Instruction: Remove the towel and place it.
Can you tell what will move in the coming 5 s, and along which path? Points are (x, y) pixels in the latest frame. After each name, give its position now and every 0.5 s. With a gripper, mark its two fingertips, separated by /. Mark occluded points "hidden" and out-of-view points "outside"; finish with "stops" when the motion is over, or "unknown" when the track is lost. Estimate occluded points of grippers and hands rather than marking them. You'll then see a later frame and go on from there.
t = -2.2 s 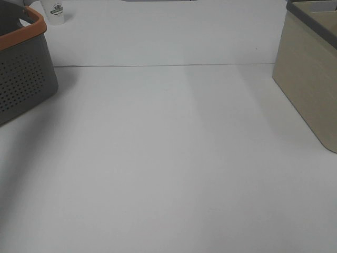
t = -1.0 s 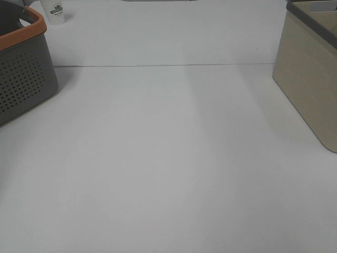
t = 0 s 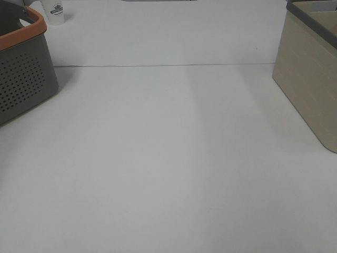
dark grey towel: hidden hidden hidden hidden hidden hidden (11, 12) (42, 11) (73, 24) (86, 54) (113, 75)

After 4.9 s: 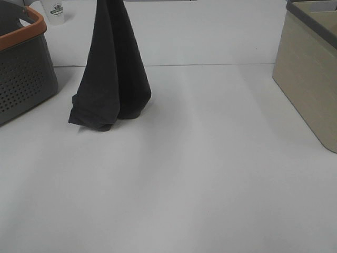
dark grey towel: (111, 74) (124, 80) (129, 81) (131, 81) (135, 81) (138, 82) (138, 82) (139, 82) (140, 82) (143, 81) (149, 80)
right gripper: outside (267, 111)/(299, 96) (178, 110)/(189, 98) (81, 125)/(99, 109) (81, 113)/(99, 98) (85, 106)/(103, 92) (81, 120)/(100, 105) (79, 121)/(99, 105) (78, 115)/(97, 101) (82, 109)/(98, 98) (93, 111)/(107, 102)

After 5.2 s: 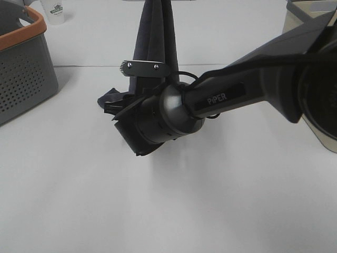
dark grey towel: (150, 79) (149, 74) (147, 66) (146, 57) (155, 63) (186, 45) (181, 38) (164, 25) (170, 38) (163, 93) (164, 111)
left gripper: outside outside outside outside outside outside outside outside (97, 7)/(95, 5) (85, 89)/(82, 84) (83, 111)/(71, 106)
right gripper: (105, 109)/(121, 101) (116, 102)/(132, 95) (133, 85)/(142, 78) (149, 69)/(152, 62) (206, 60)/(208, 55) outside outside outside (230, 16)/(232, 13) (224, 95)/(227, 92) (230, 135)/(236, 132)

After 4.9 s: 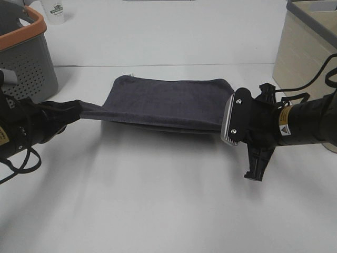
dark grey towel: (164, 104) (164, 126) stops
left gripper: (81, 110)/(78, 104) (87, 114)/(52, 111) (99, 124)/(64, 118) (67, 69)/(54, 54) (40, 11)/(26, 6) outside outside outside outside outside outside
right gripper: (227, 128)/(230, 125) (238, 154)/(253, 150) (250, 148)/(274, 143) (246, 83)/(269, 79) outside outside outside outside outside outside outside

